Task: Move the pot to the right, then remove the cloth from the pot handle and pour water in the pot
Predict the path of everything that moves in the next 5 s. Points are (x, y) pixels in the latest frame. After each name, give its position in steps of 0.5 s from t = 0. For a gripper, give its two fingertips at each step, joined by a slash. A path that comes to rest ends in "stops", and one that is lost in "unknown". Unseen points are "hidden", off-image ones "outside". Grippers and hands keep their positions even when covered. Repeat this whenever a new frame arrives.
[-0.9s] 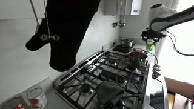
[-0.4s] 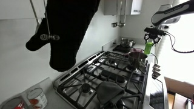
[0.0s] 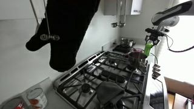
green bottle: (148, 49) (148, 50) (146, 50) (145, 51) stops
gripper: (152, 48)/(146, 45) (151, 49)/(147, 47) (148, 50)/(145, 48) (146, 51)/(143, 48) (147, 51)/(144, 48) (151, 52)/(147, 49) (157, 51)/(151, 49) (159, 43)/(151, 41) (157, 34)/(147, 34) (151, 34)/(141, 35) (146, 37)/(137, 39)

